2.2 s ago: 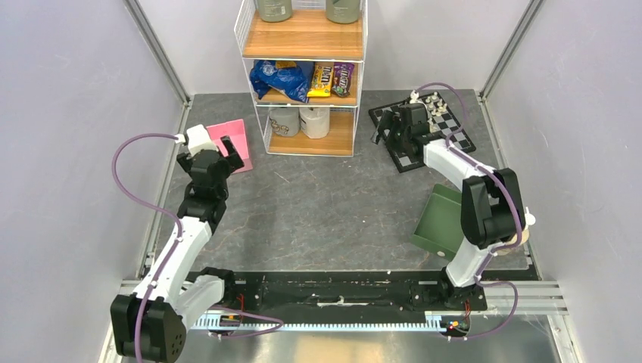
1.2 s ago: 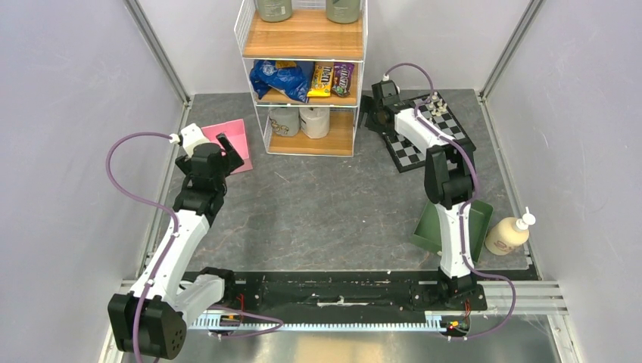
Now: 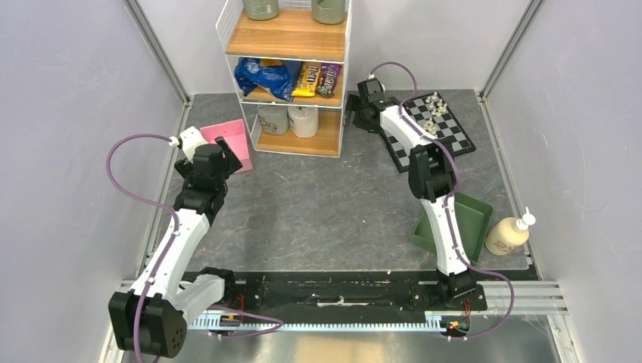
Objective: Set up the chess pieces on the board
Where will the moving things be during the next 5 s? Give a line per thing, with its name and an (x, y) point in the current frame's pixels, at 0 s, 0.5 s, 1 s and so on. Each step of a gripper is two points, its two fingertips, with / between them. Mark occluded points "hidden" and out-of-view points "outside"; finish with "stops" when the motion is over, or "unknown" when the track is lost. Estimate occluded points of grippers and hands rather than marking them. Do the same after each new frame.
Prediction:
wire shelf with wooden boards: (290, 76) (282, 76) (274, 76) stops
white chess piece: hidden hidden hidden hidden (433, 143) (433, 143) (433, 143) (431, 146) (425, 150) stops
white chess piece: (431, 126) (431, 126) (431, 126) hidden (431, 126) (431, 126) (431, 126) (429, 129) (424, 133) stops
white chess piece: (429, 135) (429, 135) (429, 135) hidden (429, 135) (429, 135) (429, 135) (427, 138) (422, 142) stops
robot's left gripper: (203, 171)/(228, 156) (203, 173)/(228, 157) (203, 173)/(228, 157) (214, 167)/(240, 153) (242, 175)/(267, 167) (279, 184)/(304, 184) (316, 178)/(340, 182) (361, 168)/(382, 173) (373, 168)/(392, 171) (373, 149)/(386, 151) (370, 144)/(381, 144)
robot's right gripper: (344, 126)/(366, 131) (329, 129)/(350, 133) (333, 129)/(355, 131) (394, 96)/(418, 103) (448, 93)/(466, 108) (456, 99)/(470, 113) (459, 112)/(467, 121) (455, 121)/(461, 127) (451, 131)/(456, 137) stops

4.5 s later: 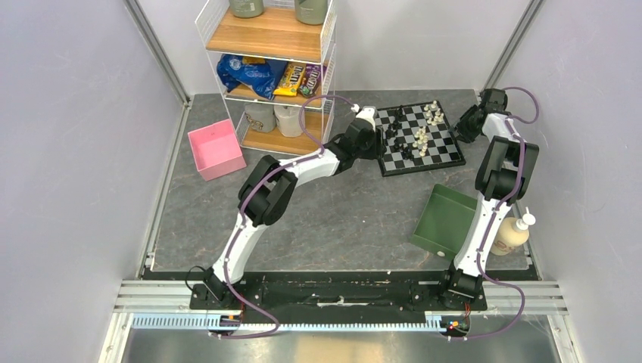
chessboard: (413, 137) (413, 138) (412, 138) (411, 140) (408, 149) (407, 160) (404, 170) (393, 181) (370, 191) (345, 204) (332, 211)
white chess piece: (434, 119) (434, 120) (433, 120) (432, 122) (430, 129) (424, 137) (416, 145) (402, 153) (380, 162) (356, 174) (347, 180)
white chess piece: (422, 151) (421, 152) (420, 153) (418, 155) (418, 163) (419, 173) (418, 182) (408, 191) (387, 202) (362, 215) (350, 222)
white chess piece: (422, 134) (422, 135) (421, 135) (419, 137) (418, 146) (415, 155) (410, 164) (399, 172) (377, 183) (353, 196) (342, 203)
white chess piece: (425, 139) (424, 140) (423, 141) (421, 143) (420, 151) (418, 160) (414, 169) (403, 178) (382, 188) (357, 201) (346, 208)
white chess piece: (420, 143) (419, 143) (418, 144) (416, 146) (415, 155) (414, 165) (411, 174) (400, 182) (380, 193) (355, 206) (343, 213)
robot's left gripper: (374, 148)/(386, 149) (370, 143)/(382, 143) (370, 146)/(379, 144) (373, 145)/(376, 145) (371, 156)/(374, 156) (371, 175)/(374, 174) (369, 189)/(372, 188) (360, 205)/(363, 204) (339, 215)/(343, 215) (306, 232)/(309, 231) (279, 239)/(296, 236)
robot's right gripper: (449, 131)/(455, 137) (448, 132)/(454, 138) (447, 132)/(453, 139) (447, 133)/(452, 139) (445, 141)/(451, 147) (442, 147)/(448, 153) (434, 150)/(441, 156) (420, 156)/(427, 161) (398, 164)/(406, 167) (372, 180)/(380, 183) (371, 167)/(385, 170)

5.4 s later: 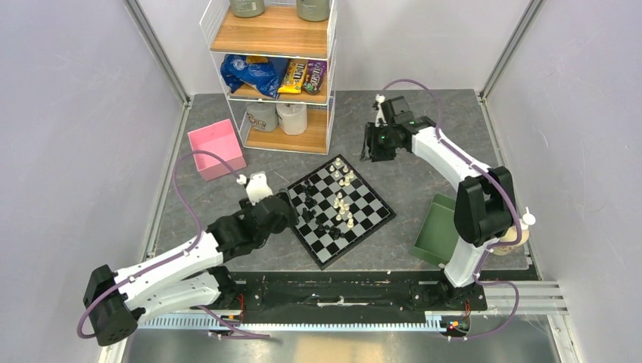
robot's left gripper: (269, 215)/(295, 209) (235, 162)/(262, 149) (243, 169)/(269, 158) (238, 163)/(265, 152) (237, 163)/(264, 152) stops
robot's right gripper: (361, 159)/(371, 160) (335, 163)/(347, 161) (341, 164)/(351, 163) (342, 172)/(351, 171) (343, 179)/(349, 179) (347, 179)/(348, 178) (359, 169)/(360, 169) (359, 178)/(360, 178) (358, 179)/(359, 179) (353, 180)/(360, 179) (352, 189)/(367, 186)

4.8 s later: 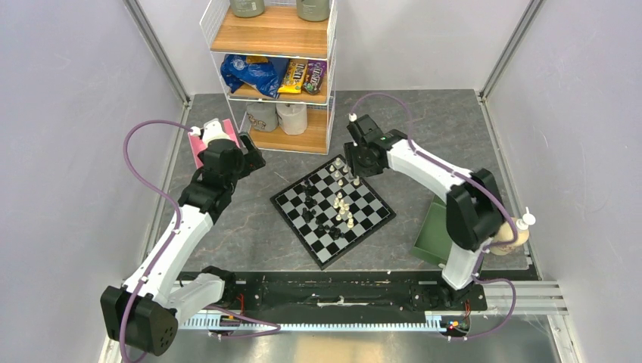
white chess piece: (350, 222) (350, 222) (351, 222) (359, 204) (363, 191) (363, 190) (363, 189) (362, 189) hidden hidden hidden
robot's right gripper: (352, 177)/(366, 175) (350, 218)/(361, 215) (350, 220)/(355, 219) (361, 208)/(362, 207) (364, 188)/(365, 188) (363, 188)/(365, 188) (361, 187)/(366, 186) (357, 181)/(368, 179) (339, 200)/(349, 198) (340, 199)/(346, 197) (342, 199)/(343, 199)

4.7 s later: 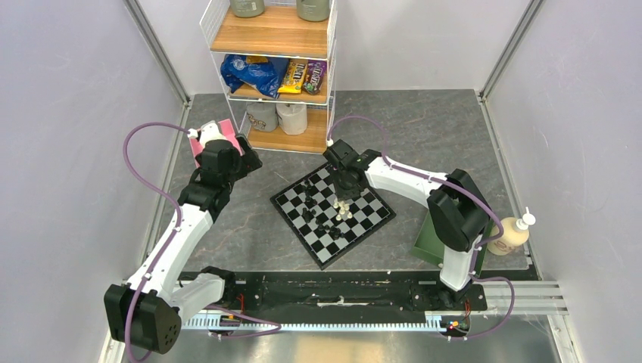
white chess piece: (342, 203) hidden hidden (370, 198) (368, 196) (368, 196) (368, 196) hidden (368, 196) stops
robot's right gripper: (340, 199)/(344, 198) (345, 194)/(345, 194) (371, 181)/(371, 180) (371, 195)/(371, 195) (369, 192)/(370, 192) (367, 192)/(374, 192) (350, 192)/(360, 190) (343, 202)/(352, 201) (343, 203)/(349, 201) stops

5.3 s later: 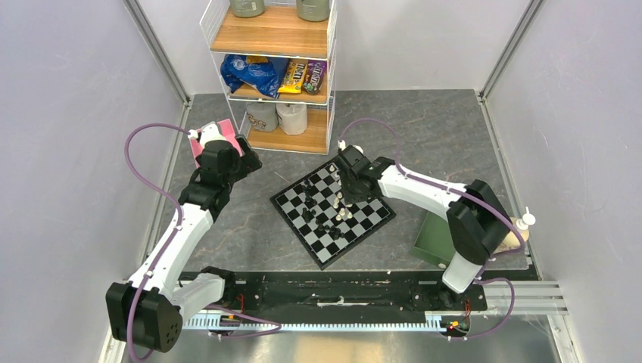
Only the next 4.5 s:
white chess piece: (348, 205) (372, 205) stops
white chess piece: (343, 213) (343, 213) (343, 213) (343, 213) (343, 213) (343, 213) (343, 213) (343, 213) (348, 207) (375, 209)
robot's right gripper: (348, 201)/(351, 200) (372, 200)/(375, 200) (376, 202)/(379, 202) (375, 201)/(378, 201) (370, 199)/(381, 199) (340, 204)/(350, 202) (338, 207)/(344, 206) (341, 209)/(345, 208) (347, 201)/(348, 201) (383, 206)/(384, 206)

